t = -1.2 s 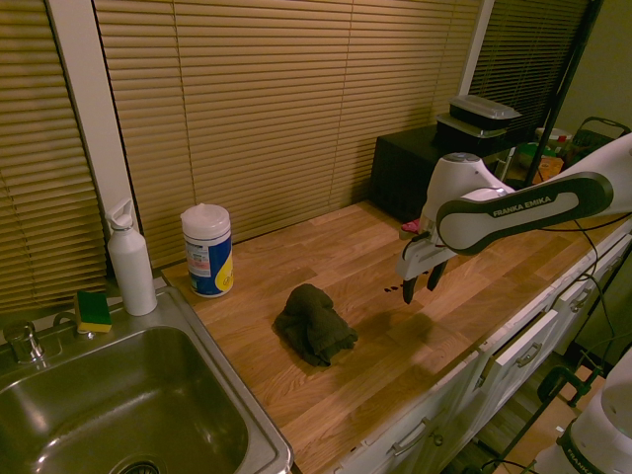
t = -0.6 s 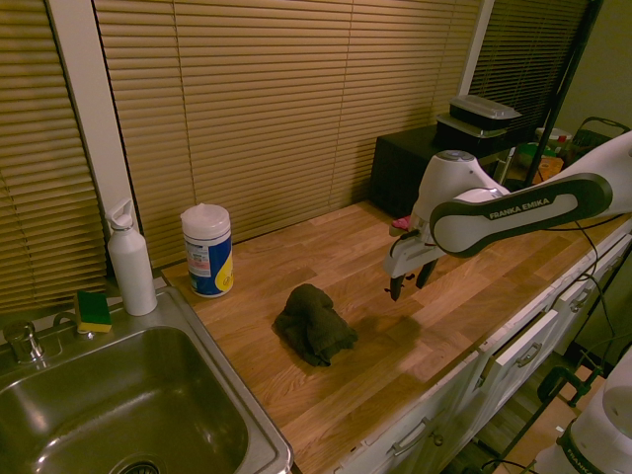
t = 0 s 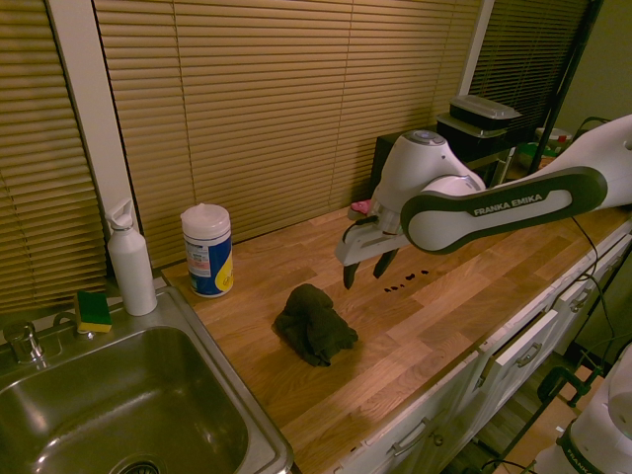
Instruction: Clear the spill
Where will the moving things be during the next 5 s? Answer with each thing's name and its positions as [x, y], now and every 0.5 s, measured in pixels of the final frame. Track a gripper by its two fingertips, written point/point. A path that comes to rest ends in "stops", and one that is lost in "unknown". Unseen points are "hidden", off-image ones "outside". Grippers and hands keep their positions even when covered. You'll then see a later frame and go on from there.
dark green cloth: [315, 325] [315, 325] [315, 325] [315, 326] [317, 325] [328, 319] [352, 307] [375, 293] [392, 282] [408, 270] [421, 265]
gripper: [375, 274]/[346, 284] [340, 285]/[310, 295] [332, 302]/[302, 314] [337, 309]/[306, 320] [334, 311]/[314, 320] [339, 306]/[331, 310] [367, 296]/[359, 300] [392, 284]/[384, 286] [408, 273]/[400, 275] [424, 265]/[416, 267] [438, 264]/[431, 265]

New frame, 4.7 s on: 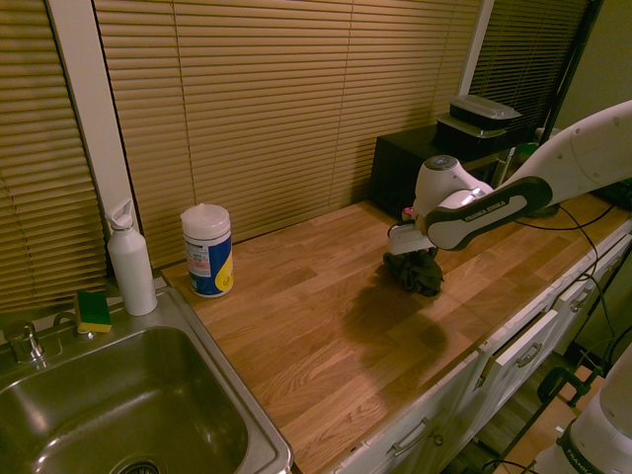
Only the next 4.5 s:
dark green cloth: [414, 267] [425, 265] [430, 264] [412, 274] [392, 284] [369, 297] [349, 307] [327, 322] [317, 329] [316, 331]
gripper: [429, 264]/[421, 266] [442, 263]/[434, 264] [443, 263]/[435, 264] [433, 267]/[425, 268] [407, 277]/[399, 279] [375, 289]/[368, 292] [343, 299]/[336, 303] [316, 317]/[308, 321] [309, 321]/[301, 326] [309, 322]/[295, 331]

